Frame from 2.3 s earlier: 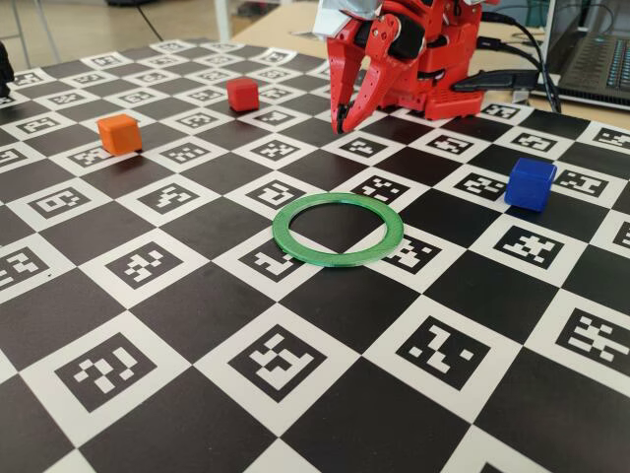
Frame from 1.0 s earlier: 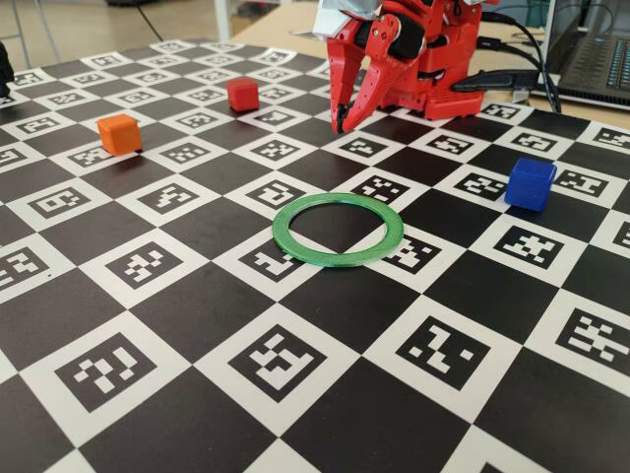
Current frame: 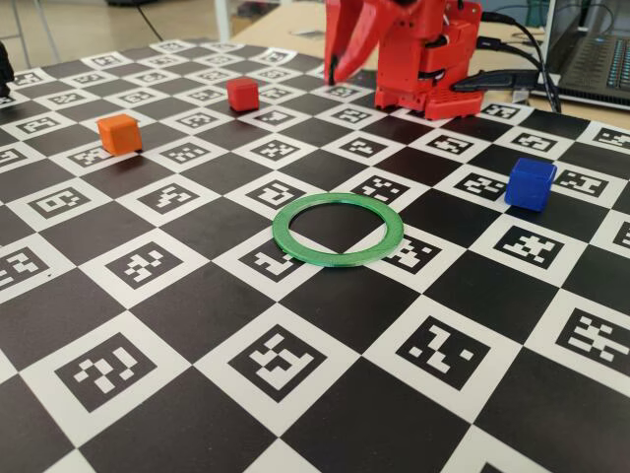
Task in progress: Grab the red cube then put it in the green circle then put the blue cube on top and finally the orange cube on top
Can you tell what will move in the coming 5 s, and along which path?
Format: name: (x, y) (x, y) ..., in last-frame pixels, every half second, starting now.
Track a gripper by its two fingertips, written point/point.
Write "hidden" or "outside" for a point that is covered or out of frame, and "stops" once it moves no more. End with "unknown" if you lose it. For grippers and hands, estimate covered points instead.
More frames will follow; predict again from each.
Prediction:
red robot gripper: (338, 82)/(329, 84) outside outside outside outside outside (210, 56)/(265, 52) (208, 86)/(266, 80) (206, 100)/(264, 93) (199, 101)/(262, 96) (192, 98)/(263, 98)

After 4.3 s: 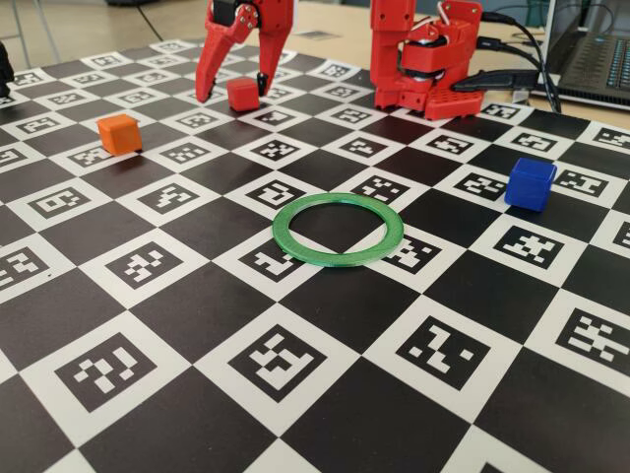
red cube: (243, 95) (243, 95) (243, 95) (244, 94) (243, 93) (242, 91) hidden hidden hidden (343, 52) (355, 169)
red robot gripper: (202, 102)/(262, 96) (195, 99)/(262, 97) (195, 99)/(264, 99) (210, 103)/(263, 101) (225, 103)/(260, 100) (223, 102)/(258, 98) outside outside outside (318, 77)/(358, 57) (333, 196)/(368, 171)

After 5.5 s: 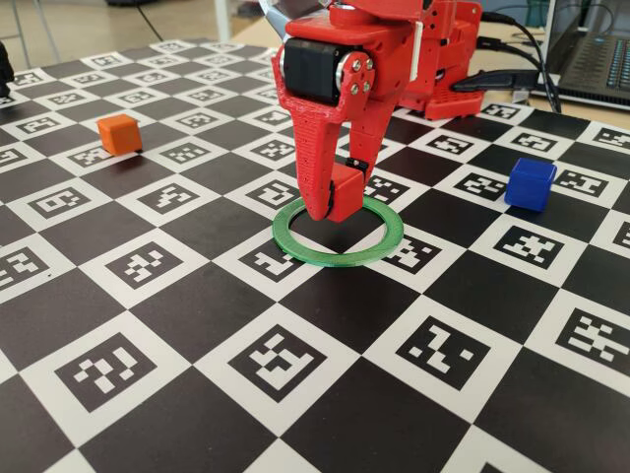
red cube: (337, 192) (334, 194) (336, 200) (336, 203) (336, 206) stops
red robot gripper: (318, 219)/(353, 194) (315, 220)/(351, 196) (317, 226)/(353, 202) (317, 228)/(353, 205) (319, 231)/(355, 206) (321, 233)/(357, 208) (308, 238)/(357, 208) (278, 205)/(351, 181) outside outside outside

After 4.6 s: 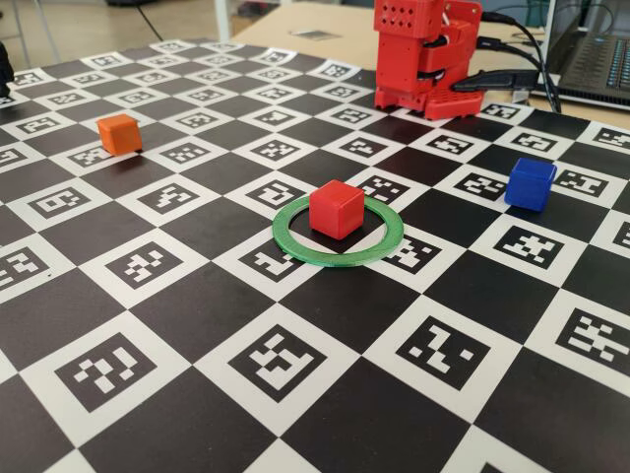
red robot gripper: outside outside (338, 7)/(397, 25) (469, 60)/(504, 68) (547, 117)/(585, 102) (544, 153)/(587, 139) (522, 195)/(558, 177) (509, 208)/(541, 188) (515, 211)/(538, 190) (524, 214)/(536, 191) (528, 210)/(537, 189)

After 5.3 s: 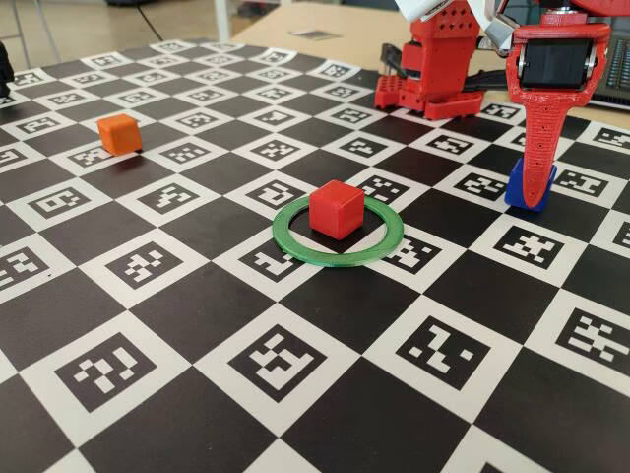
blue cube: (531, 184) (531, 184) (498, 119) (409, 33) (374, 33) (358, 61) (339, 122) (341, 148) (341, 157) (341, 164) (341, 167)
red robot gripper: (531, 207)/(537, 187) (532, 205)/(537, 186) (498, 141)/(508, 121) (399, 50)/(425, 35) (358, 51)/(394, 36) (338, 79)/(381, 62) (319, 143)/(362, 124) (323, 168)/(363, 149) (324, 177)/(362, 157) (324, 185)/(360, 164) (324, 188)/(360, 166)

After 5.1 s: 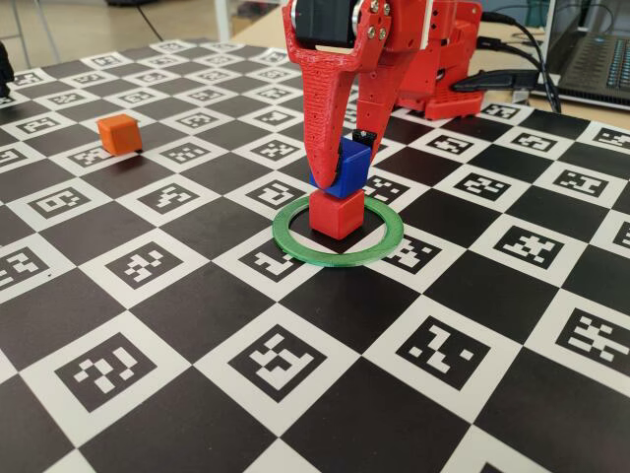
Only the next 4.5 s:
red robot gripper: (324, 188)/(360, 167) (324, 192)/(360, 171) (319, 196)/(361, 173) (307, 182)/(364, 160) (293, 124)/(367, 115) (285, 17)/(366, 38) outside outside outside (49, 16)/(139, 22)

